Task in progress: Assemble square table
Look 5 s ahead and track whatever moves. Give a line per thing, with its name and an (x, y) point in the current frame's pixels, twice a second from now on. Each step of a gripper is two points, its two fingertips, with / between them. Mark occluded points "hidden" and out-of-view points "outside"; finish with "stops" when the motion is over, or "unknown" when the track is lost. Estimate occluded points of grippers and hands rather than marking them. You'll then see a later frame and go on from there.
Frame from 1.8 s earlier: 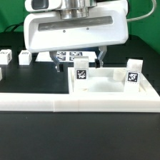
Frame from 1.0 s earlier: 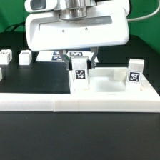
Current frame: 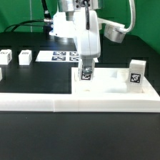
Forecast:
gripper: (85, 69)/(87, 72) (81, 69)/(89, 74) (73, 70)/(95, 73) (67, 73)/(97, 71) (75, 73)/(89, 72) (79, 72)/(90, 74) (89, 73)/(89, 79) (84, 71)/(88, 80) (74, 70)/(92, 76) (67, 75)/(96, 76) (71, 76)/(92, 76)

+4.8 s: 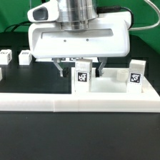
gripper: (67, 76)/(96, 76) (76, 76)/(87, 77) (83, 74)/(87, 79) (86, 76)/(83, 80) (83, 70)/(84, 79) (77, 68)/(95, 75) (68, 78)/(96, 80) (65, 74)/(93, 76) (68, 68)/(98, 69) (71, 72)/(96, 72) (75, 72)/(88, 73)

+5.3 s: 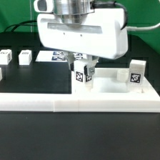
gripper: (77, 71)/(87, 73) (81, 70)/(81, 74) (82, 70)/(80, 75) (78, 67)/(87, 75) (73, 70)/(94, 75) (72, 72)/(101, 74) (77, 72)/(91, 74) (77, 71)/(90, 74) (73, 71)/(94, 75) (71, 70)/(96, 76) (71, 70)/(96, 76)

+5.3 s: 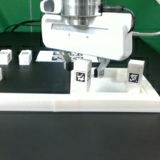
white table leg with tags: (82, 76) (82, 76) (82, 76) (82, 76) (82, 76) (82, 76) (82, 76) (78, 76) (74, 76) (73, 76) (72, 75)
white square tabletop: (108, 84) (108, 84) (108, 84) (108, 84) (108, 84) (108, 84) (108, 84) (104, 84) (100, 84) (99, 84) (96, 83)
white table leg with tags: (134, 77) (134, 77) (134, 77) (134, 77) (134, 77) (134, 77) (134, 77) (130, 77) (126, 76) (125, 76) (123, 74)
gripper: (71, 70)/(96, 75) (67, 61)/(95, 62) (67, 61)/(95, 63) (59, 71)/(86, 73) (56, 78)/(82, 80) (53, 75)/(80, 76) (51, 81)/(77, 82) (55, 81)/(75, 82) (63, 81)/(66, 81) stops

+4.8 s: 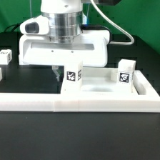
white table leg with tags: (73, 76) (70, 74) (75, 72) (83, 69) (84, 67) (90, 66) (84, 63) (113, 61) (106, 59) (105, 56) (107, 57)
white square tabletop: (99, 84) (90, 81) (82, 78) (74, 76) (67, 75) (66, 76) (61, 76) (85, 76) (80, 76) (78, 76) (79, 78)
white table leg with tags: (125, 76) (119, 72) (113, 66) (106, 60) (94, 56) (85, 56) (65, 53) (88, 53) (80, 52) (72, 52) (68, 54)
gripper: (63, 81)/(66, 81) (58, 79)/(60, 79) (51, 80)/(54, 79) (53, 80)/(55, 79) (52, 81)/(53, 80) (63, 84)/(63, 83) (66, 85)/(65, 84) (108, 87)/(107, 85) (108, 87)/(106, 85) (109, 86)/(107, 84) (114, 84)/(112, 83)

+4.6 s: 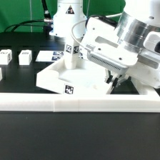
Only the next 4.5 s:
white table leg with tags: (108, 56) (107, 58) (106, 59) (113, 60) (121, 61) (123, 61) (119, 60) (117, 61) (116, 62) (116, 62)
white square tabletop: (79, 76) (79, 79) (79, 81) (85, 81) (93, 80) (96, 80) (99, 80) (100, 81) (99, 83) (98, 84)
white table leg with tags: (72, 52) (67, 55) (63, 57) (68, 57) (76, 57) (79, 57) (76, 56) (74, 58) (74, 61) (74, 62)
gripper: (112, 85)/(109, 84) (113, 84)/(111, 83) (113, 84)/(110, 83) (121, 83)/(119, 82) (124, 83)/(122, 83) (129, 84)/(127, 83) (131, 82)/(128, 81) (132, 78)/(130, 78) (131, 77)/(121, 73) (126, 44)/(102, 30)

